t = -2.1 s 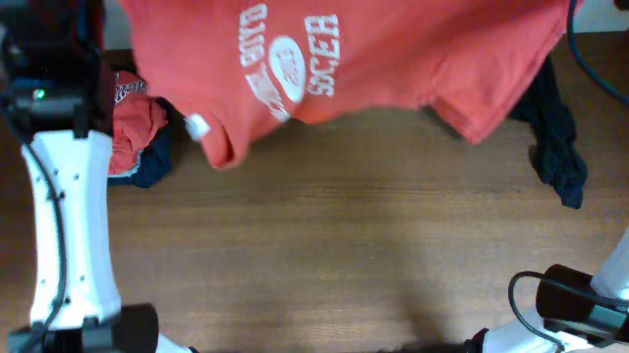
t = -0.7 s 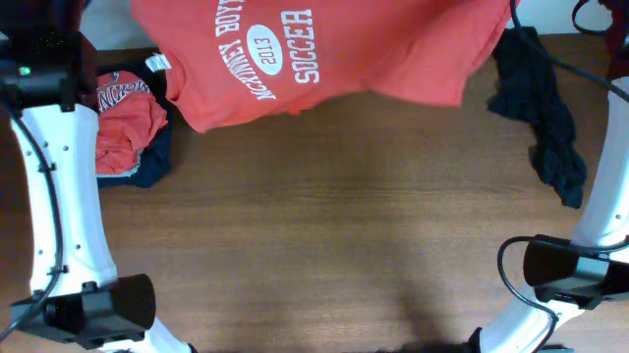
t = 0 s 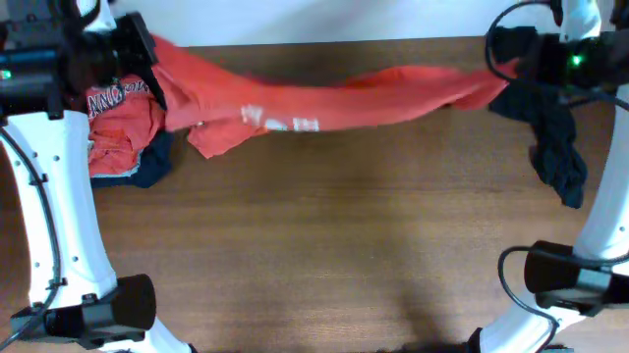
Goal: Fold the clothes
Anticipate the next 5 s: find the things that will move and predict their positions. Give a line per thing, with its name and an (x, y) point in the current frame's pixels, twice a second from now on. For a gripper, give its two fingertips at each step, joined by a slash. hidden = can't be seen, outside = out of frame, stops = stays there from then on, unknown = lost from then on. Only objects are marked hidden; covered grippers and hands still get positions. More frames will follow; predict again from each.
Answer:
red printed T-shirt: (307, 102) (330, 134) (343, 157) (349, 173) (355, 189) (356, 192) (356, 192) (356, 180) (357, 176) stops
robot's left gripper: (152, 45)/(152, 45) (178, 120)/(178, 120) (188, 152)/(188, 152) (200, 226)/(200, 226) (200, 227)/(200, 227) (207, 229)/(207, 229) (216, 204)/(216, 204) (204, 177)/(204, 177) (203, 168)/(203, 168) (202, 150)/(202, 150) (216, 149)/(216, 149)
robot's right gripper: (517, 71)/(517, 71) (539, 114)/(539, 114) (522, 205)/(523, 205) (506, 237)/(506, 237) (501, 280)/(501, 281) (491, 284)/(492, 284) (488, 261)/(488, 262) (500, 254)/(501, 254) (503, 241)/(503, 241) (503, 223)/(503, 223) (501, 217)/(501, 217)

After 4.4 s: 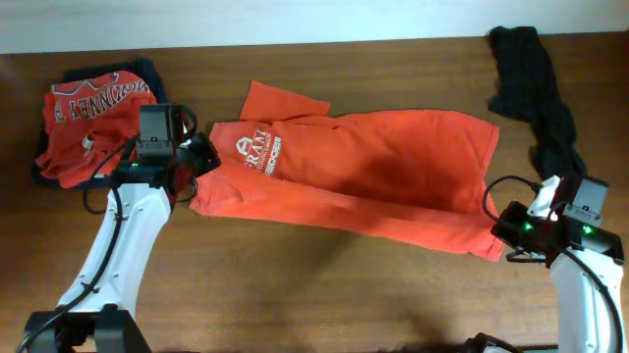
robot's left gripper: (202, 153)/(202, 153) (215, 151)/(215, 151) (195, 154)/(222, 143) (188, 120)/(222, 112) (211, 53)/(242, 52) (230, 81)/(259, 84) (239, 80)/(267, 86) (256, 84)/(280, 91) (257, 86)/(262, 87) (245, 62)/(245, 62) (241, 56)/(241, 56)
robot's right gripper: (503, 226)/(503, 226) (501, 219)/(501, 219) (487, 202)/(517, 221) (501, 153)/(534, 167) (475, 130)/(510, 138) (473, 140)/(509, 147) (472, 144)/(508, 152) (472, 147)/(507, 155) (472, 146)/(508, 154) (469, 121)/(501, 127) (467, 122)/(498, 126)

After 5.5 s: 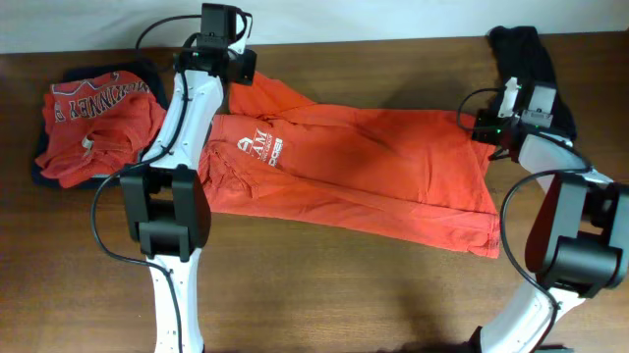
red printed T-shirt: (352, 169) (352, 169) (352, 169) (351, 168) (351, 165) (352, 155) (346, 166) (344, 173) stops
robot's left gripper: (237, 61)/(237, 61) (237, 62)/(237, 62) (237, 62)/(237, 62) (237, 62)/(237, 62) (228, 54)/(228, 54) (208, 53)/(208, 53) (208, 83)/(208, 83) (196, 114)/(196, 114) (183, 110)/(183, 110) (191, 127)/(191, 127) (198, 114)/(198, 114)
robot's right gripper: (477, 122)/(506, 128) (481, 130)/(498, 136) (486, 120)/(500, 125) (491, 126)/(495, 128) (495, 119)/(495, 119) (509, 95)/(509, 95) (504, 141)/(505, 141) (513, 155)/(513, 155) (530, 170)/(530, 170) (521, 182)/(521, 182) (523, 163)/(523, 164)

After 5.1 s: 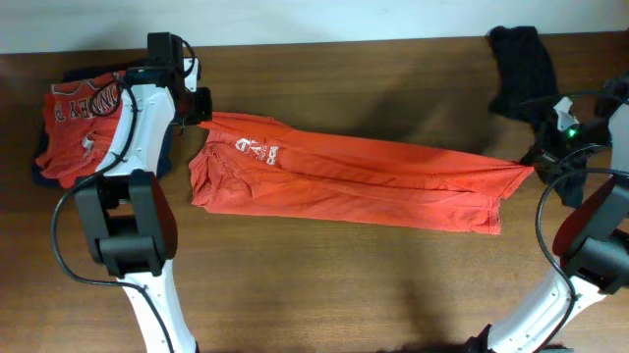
robot's left gripper: (198, 114)/(198, 114) (199, 134)/(199, 134) (167, 137)/(211, 134) (154, 110)/(199, 105) stops
robot's right gripper: (522, 163)/(522, 163) (510, 184)/(510, 184) (497, 184)/(517, 197) (499, 183)/(536, 201) (494, 202)/(523, 217) (470, 187)/(493, 194) (481, 196)/(481, 196) (489, 165)/(490, 165) (476, 146)/(506, 155) (479, 168)/(509, 176) (491, 178)/(491, 178)

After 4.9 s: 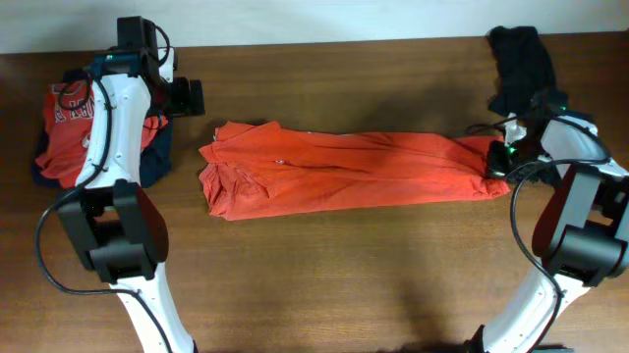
red printed T-shirt: (344, 169) (365, 173) (343, 173) (330, 174) stops
robot's left gripper: (155, 113)/(200, 107) (155, 112)/(200, 107) (155, 112)/(200, 106) (155, 112)/(200, 106) (157, 112)/(202, 106) (162, 111)/(207, 105) (163, 111)/(207, 105) (163, 111)/(207, 105) (164, 111)/(209, 105) (164, 111)/(208, 105) (173, 125)/(216, 118)
robot's right gripper: (490, 177)/(491, 178) (518, 172)/(519, 173) (432, 152)/(433, 153) (370, 157)/(372, 157) (350, 156)/(374, 157) (338, 145)/(362, 145) (340, 140)/(365, 141) (347, 135)/(376, 138) (351, 136)/(370, 137) (306, 149)/(328, 148) (344, 101)/(380, 105)

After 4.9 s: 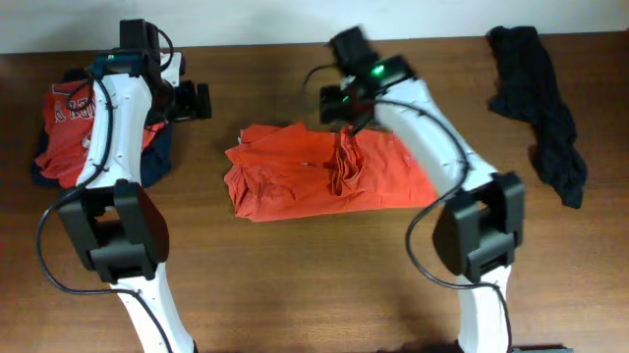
red printed T-shirt: (328, 172) (328, 172) (328, 172) (328, 172) (326, 171) (301, 166) (282, 158) (277, 151) (286, 149) (303, 152) (320, 154)
robot's left gripper: (168, 119)/(211, 112) (207, 160)/(242, 154) (220, 165)/(253, 163) (232, 160)/(259, 162) (261, 165)/(266, 166) (219, 163)/(220, 163) (217, 131)/(219, 131) (217, 127)/(218, 127) (238, 119)/(240, 119) (307, 125)/(309, 125) (322, 132)/(323, 133)
robot's right gripper: (327, 112)/(362, 114) (405, 96)/(442, 106) (407, 99)/(444, 108) (407, 101)/(445, 110) (407, 104)/(445, 113) (407, 104)/(445, 113) (390, 136)/(390, 136) (352, 152)/(353, 152) (353, 162)/(353, 162) (353, 162)/(354, 163) (370, 128)/(370, 128)

